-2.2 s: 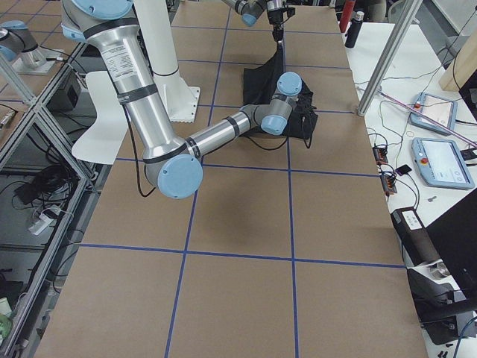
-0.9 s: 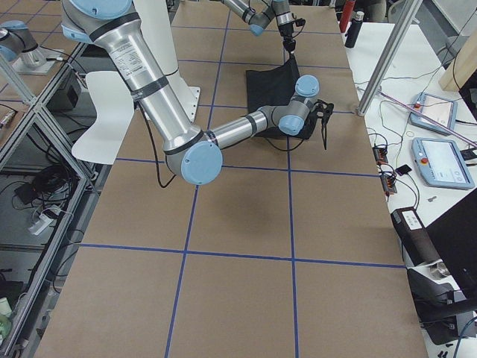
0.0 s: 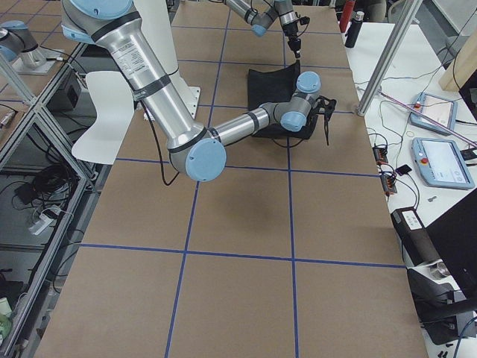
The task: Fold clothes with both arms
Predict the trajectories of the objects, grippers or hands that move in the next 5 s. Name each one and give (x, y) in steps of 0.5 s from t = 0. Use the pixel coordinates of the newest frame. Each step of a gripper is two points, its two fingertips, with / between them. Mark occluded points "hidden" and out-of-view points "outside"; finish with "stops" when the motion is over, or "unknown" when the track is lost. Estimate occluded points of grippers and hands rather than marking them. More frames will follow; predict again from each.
black garment: (279, 104) (280, 105) (281, 107) (281, 107) (281, 107) (281, 107) (281, 107) (280, 108) (264, 109) (249, 111) (236, 112)
robot's left gripper: (297, 58)/(297, 58) (297, 56)/(301, 55) (296, 52)/(302, 51) (295, 48)/(300, 46) (293, 43)/(299, 41) (293, 43)/(299, 41) (292, 43)/(298, 41) (292, 43)/(298, 42) (291, 43)/(297, 42) (290, 44)/(296, 43) (287, 47)/(293, 46)
robot's right gripper: (309, 121)/(308, 122) (310, 118)/(306, 129) (290, 110)/(284, 127) (268, 114)/(261, 129) (257, 123)/(249, 138) (254, 125)/(247, 138) (251, 128)/(247, 135) (248, 128)/(248, 128) (235, 117)/(234, 117) (198, 103)/(198, 103) (183, 98)/(182, 99)

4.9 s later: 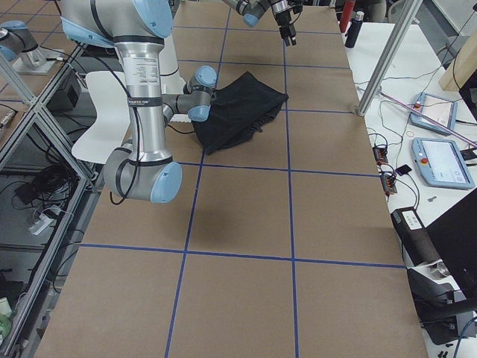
black garment: (236, 112) (236, 112) (236, 112) (236, 112) (236, 112) (236, 112) (236, 112) (236, 112) (237, 111) (245, 109) (256, 106)
robot's left gripper: (288, 46)/(293, 45) (277, 53)/(281, 53) (257, 60)/(261, 61) (248, 69)/(253, 71) (247, 71)/(252, 74) (245, 73)/(249, 75) (245, 74)/(248, 76) (246, 75)/(247, 76) (247, 74)/(247, 74) (261, 67)/(261, 67) (288, 69)/(288, 69)
robot's right gripper: (183, 99)/(183, 99) (193, 89)/(189, 101) (224, 85)/(218, 103) (237, 86)/(230, 104) (239, 84)/(232, 102) (239, 84)/(233, 101) (240, 84)/(233, 101) (240, 83)/(233, 101) (241, 84)/(234, 102) (243, 85)/(236, 103) (246, 85)/(239, 103)

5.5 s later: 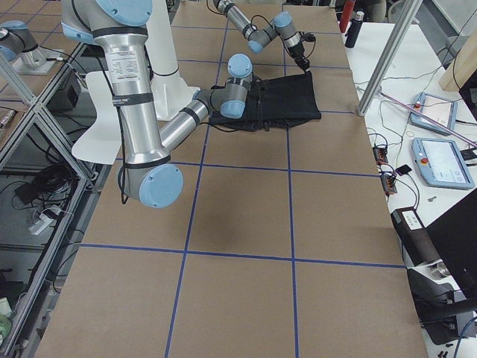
robot's left gripper: (306, 74)/(306, 74) (317, 78)/(317, 78) (316, 74)/(322, 76) (312, 65)/(319, 66) (299, 53)/(302, 55) (289, 46)/(291, 48) stops
robot's right gripper: (248, 85)/(241, 104) (249, 86)/(241, 104) (251, 87)/(244, 105) (254, 91)/(249, 109) (250, 93)/(248, 108) (241, 99)/(242, 113) (237, 108)/(238, 120) (235, 110)/(237, 122) (234, 110)/(236, 121) (230, 111)/(232, 122) (227, 112)/(229, 122)

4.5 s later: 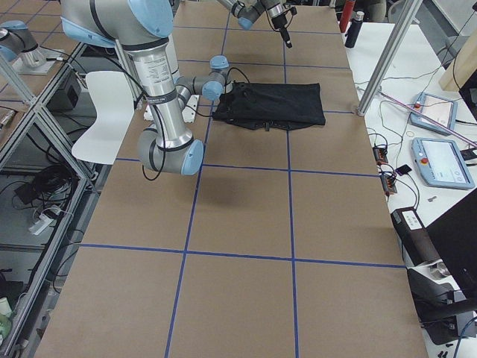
robot's right gripper: (230, 111)/(232, 122) (227, 112)/(229, 122) (226, 113)/(228, 124) (225, 114)/(227, 125) (225, 113)/(227, 124) (225, 114)/(227, 124) (224, 109)/(227, 119) (220, 112)/(223, 122) (220, 114)/(222, 124) (224, 118)/(226, 128) (227, 124)/(230, 134)

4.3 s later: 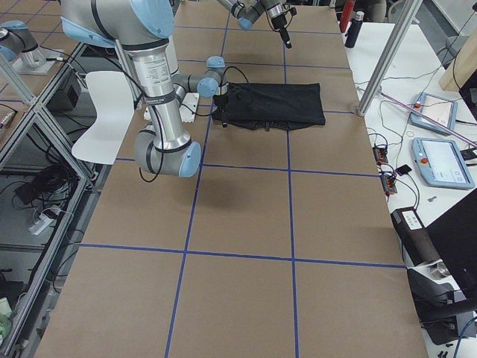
robot's right gripper: (222, 116)/(224, 126) (227, 122)/(229, 132) (230, 119)/(232, 129) (237, 106)/(241, 117) (244, 110)/(248, 120) (244, 113)/(248, 123) (245, 115)/(248, 126) (248, 118)/(251, 129) (252, 120)/(256, 131) (251, 113)/(255, 124) (246, 114)/(250, 124)

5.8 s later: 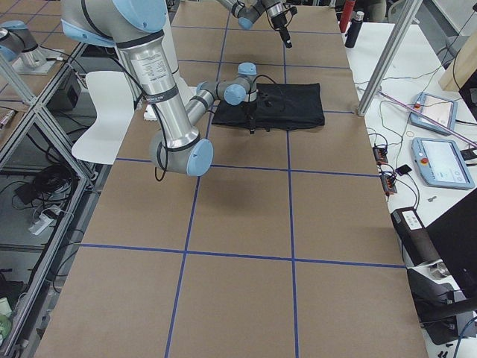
robot's left gripper: (287, 47)/(290, 48) (287, 47)/(290, 48) (287, 48)/(290, 48) (287, 48)/(290, 49) (287, 48)/(289, 49) (287, 48)/(289, 49) (287, 48)/(289, 49) (287, 49)/(289, 49) (287, 49)/(289, 49) (287, 47)/(289, 47) (277, 52)/(279, 50)
robot's right gripper: (247, 122)/(251, 132) (251, 126)/(255, 137) (257, 115)/(261, 127) (265, 109)/(269, 120) (268, 114)/(272, 125) (267, 117)/(271, 128) (268, 120)/(272, 131) (272, 128)/(276, 139) (277, 122)/(281, 134) (278, 108)/(282, 121) (270, 97)/(272, 112)

